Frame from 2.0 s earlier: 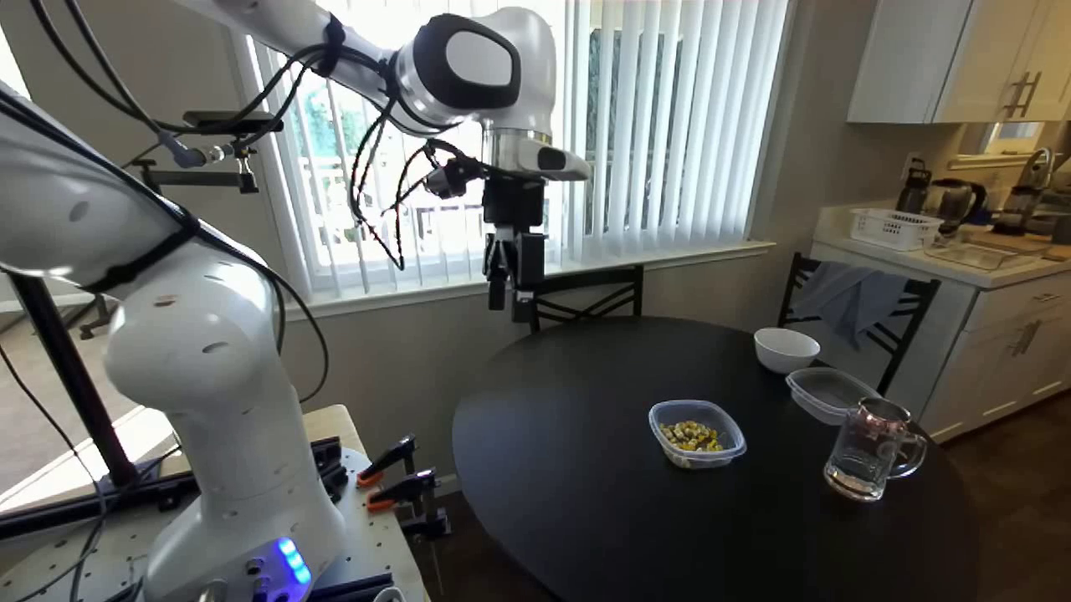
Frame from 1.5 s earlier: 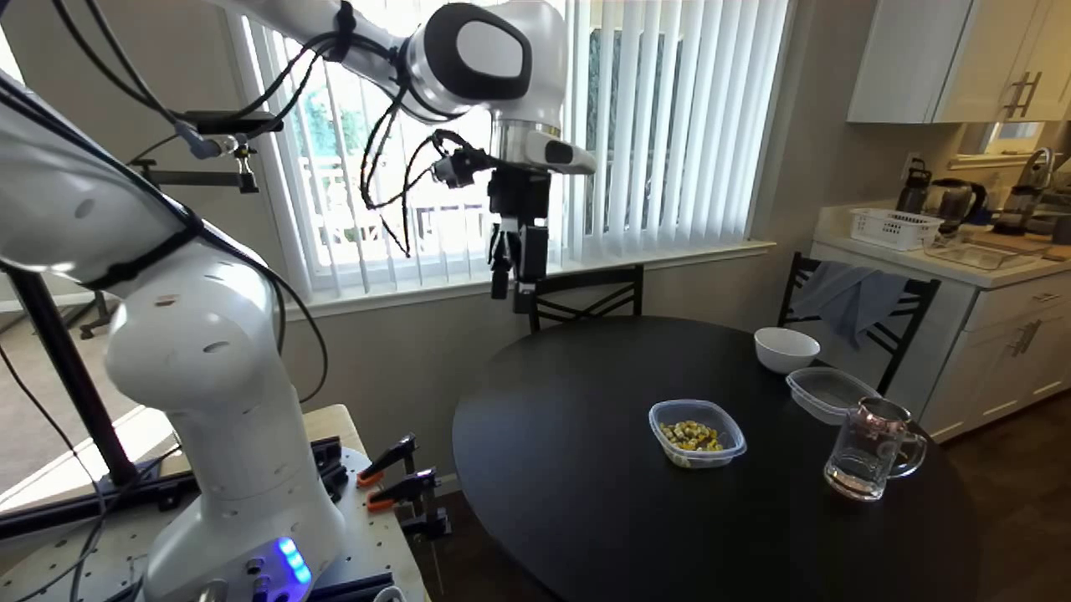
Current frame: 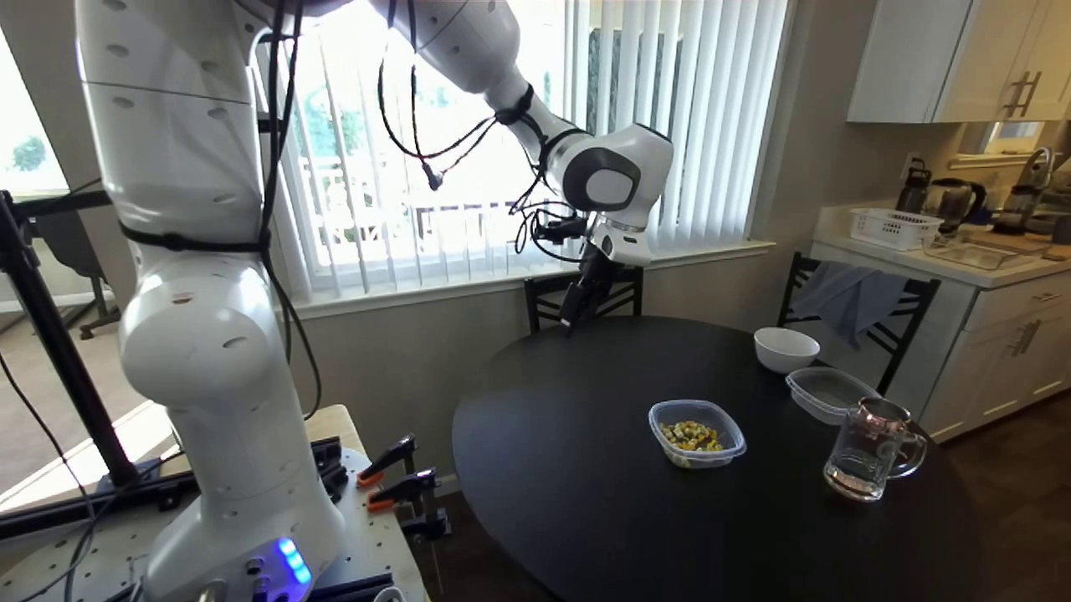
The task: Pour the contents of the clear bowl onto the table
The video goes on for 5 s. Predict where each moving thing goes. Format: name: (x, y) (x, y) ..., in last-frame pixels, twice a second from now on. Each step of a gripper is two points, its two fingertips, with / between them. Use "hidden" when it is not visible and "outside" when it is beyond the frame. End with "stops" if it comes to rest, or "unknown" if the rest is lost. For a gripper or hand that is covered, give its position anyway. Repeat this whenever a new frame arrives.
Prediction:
gripper: (564, 336)/(586, 321) (564, 336)/(586, 321) (620, 335)/(647, 315) (692, 382)/(724, 360) (687, 413)/(725, 401) (687, 421)/(724, 412) (681, 449)/(714, 432) (674, 444)/(705, 426) (669, 440)/(701, 424) (657, 427)/(689, 412) (638, 465)/(670, 451)

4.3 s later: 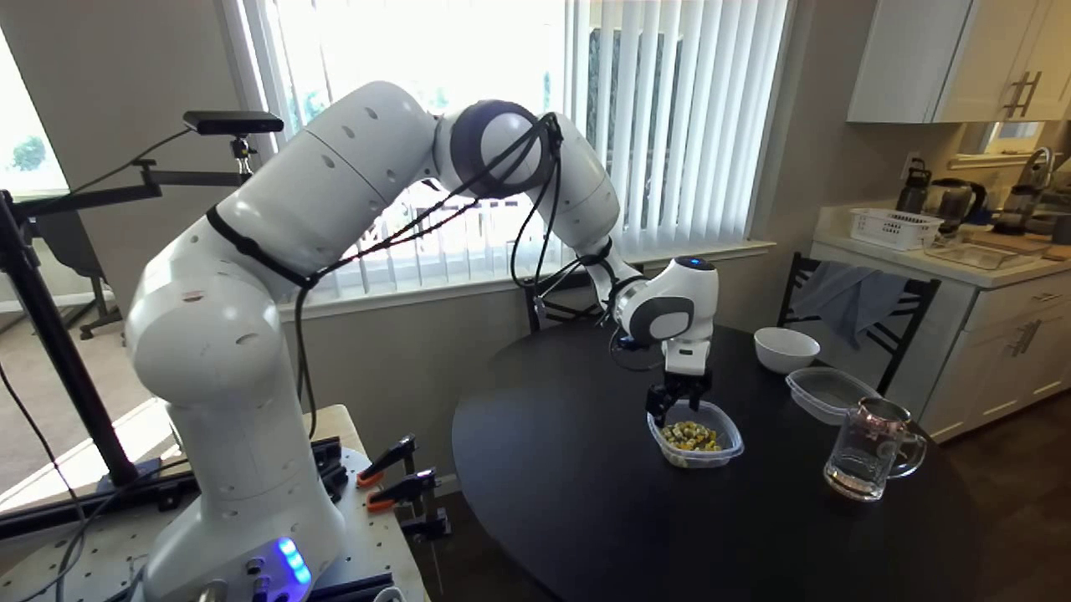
clear plastic bowl: (694, 433) (694, 433) (693, 433) (691, 428) (675, 418) (648, 408) (626, 416) (618, 434) (598, 421) (579, 411) (577, 420)
gold wrapped candies: (690, 436) (689, 436) (688, 436) (688, 433) (674, 425) (648, 417) (628, 432) (615, 449) (597, 444) (581, 440) (583, 447)
gripper: (661, 426)/(692, 411) (644, 453)/(677, 440) (640, 467)/(664, 457) (657, 460)/(666, 455) (667, 448)/(668, 447) (630, 437)/(631, 436) (608, 437)/(610, 437) (599, 442)/(600, 443) (571, 424)/(572, 426) (569, 392)/(569, 394) (565, 396)/(565, 398)

